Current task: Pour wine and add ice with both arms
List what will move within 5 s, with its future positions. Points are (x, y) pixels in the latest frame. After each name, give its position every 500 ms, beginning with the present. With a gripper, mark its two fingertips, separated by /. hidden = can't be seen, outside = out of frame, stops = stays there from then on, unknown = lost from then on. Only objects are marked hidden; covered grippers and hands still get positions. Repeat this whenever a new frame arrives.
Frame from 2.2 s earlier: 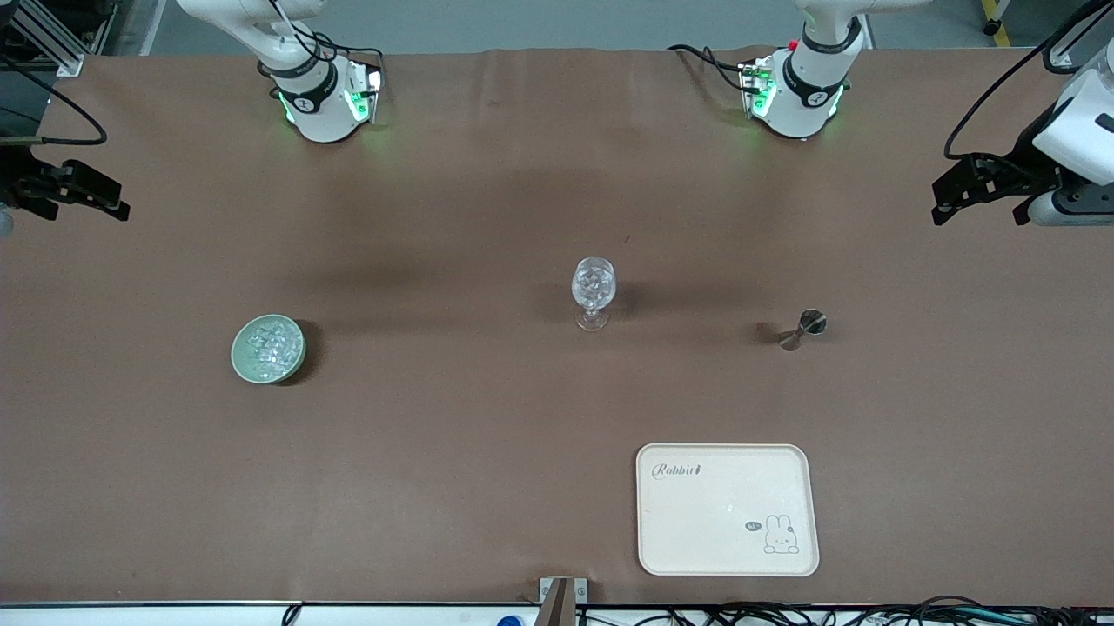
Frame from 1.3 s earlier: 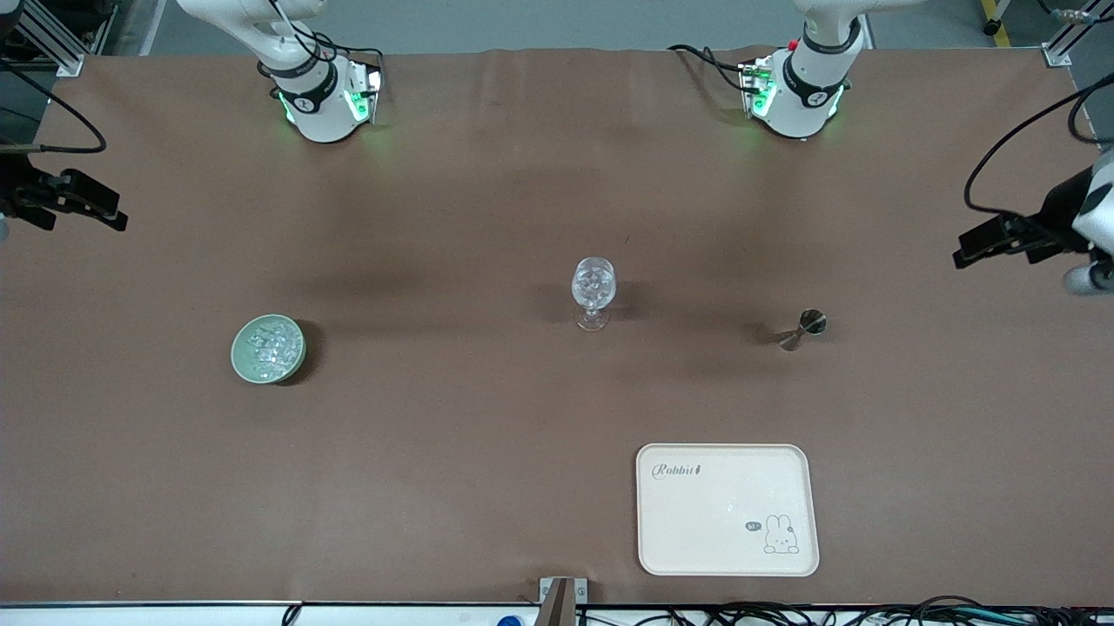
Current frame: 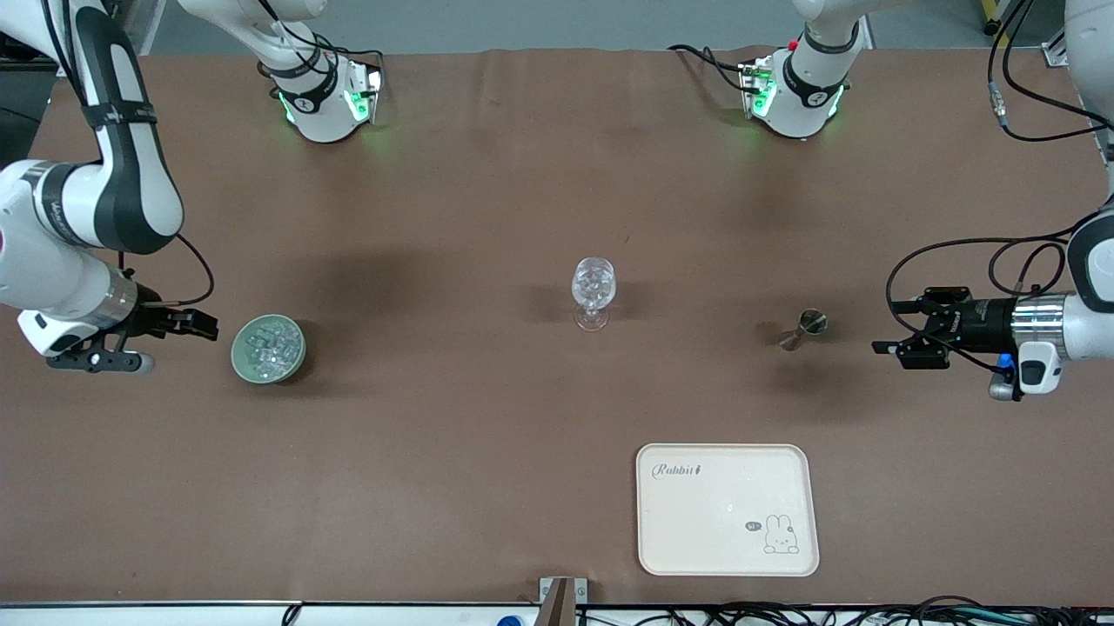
steel jigger: (802, 330) (802, 330) (802, 330) (802, 330) (802, 330) (802, 330) (802, 331) (800, 332) (787, 336) (761, 342) (721, 337)
robot's left gripper: (873, 346)/(889, 310) (848, 361)/(854, 319) (833, 364)/(837, 325) (814, 358)/(818, 323) (800, 353)/(804, 322) (795, 346)/(799, 323) (793, 343)/(796, 324) (791, 338)/(793, 328) (783, 342)/(784, 332) (754, 350)/(756, 339) (718, 350)/(720, 338)
robot's right gripper: (165, 333)/(213, 335) (191, 339)/(236, 341) (212, 350)/(255, 352) (233, 356)/(274, 358) (246, 355)/(280, 356) (254, 355)/(282, 356) (265, 352)/(277, 352) (234, 352)/(246, 353) (151, 326)/(166, 327) (118, 282)/(134, 284) (99, 250)/(116, 252)

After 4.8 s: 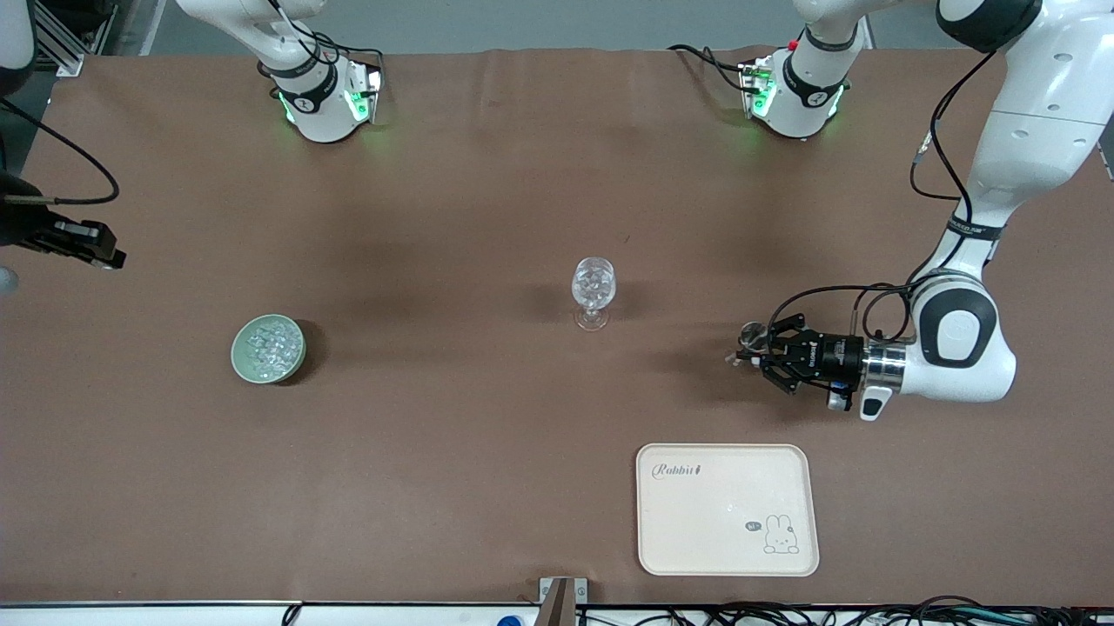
steel jigger: (745, 344) (698, 330) (662, 303) (633, 284) (619, 278) (616, 274) (613, 271) (612, 271) (611, 270) (616, 273) (633, 284)
robot's left gripper: (736, 353)/(738, 341) (695, 345)/(697, 333) (654, 314)/(657, 302) (634, 297)/(637, 285) (632, 292)/(635, 280) (629, 285)/(631, 273) (628, 283)/(630, 271) (631, 284)/(633, 272) stops

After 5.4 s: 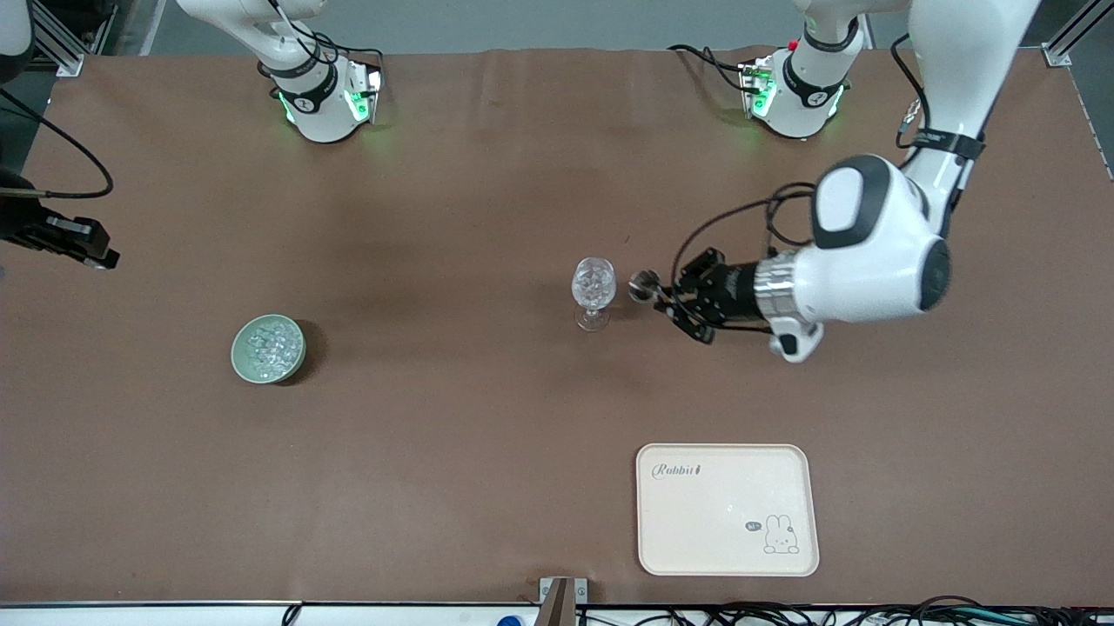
steel jigger: (646, 292) (713, 375) (759, 436) (777, 465) (778, 479) (776, 482) stops
robot's left gripper: (658, 307)/(660, 294) (708, 393)/(707, 379) (758, 450)/(754, 436) (778, 483)/(773, 470) (773, 490)/(767, 479) (770, 493)/(765, 482) (762, 493)/(756, 481) (777, 507)/(757, 468) (826, 487)/(811, 437) (866, 440)/(869, 392) (858, 402)/(885, 361)
robot's right gripper: (99, 260)/(116, 262) (250, 294)/(266, 297) (426, 319)/(441, 322) (571, 316)/(584, 319) (587, 272)/(601, 274) (588, 269)/(602, 272) (586, 270)/(603, 273) (566, 270)/(611, 280) (442, 319)/(501, 336) (208, 340)/(276, 357) (66, 289)/(134, 304)

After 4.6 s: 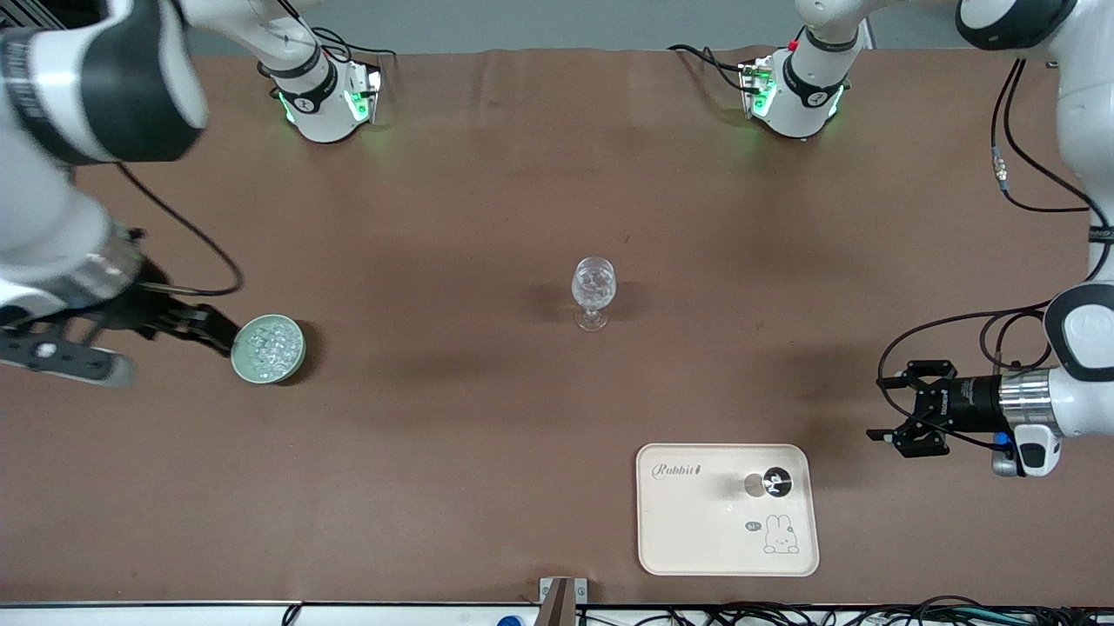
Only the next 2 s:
robot's left gripper: (869, 433)/(877, 386) (855, 394)/(887, 356) (849, 354)/(908, 334) (881, 320)/(953, 308) (929, 259)/(1006, 253)
robot's right gripper: (157, 334)/(226, 350) (60, 282)/(128, 296) (38, 267)/(110, 274) (33, 249)/(107, 255) (40, 250)/(112, 254)

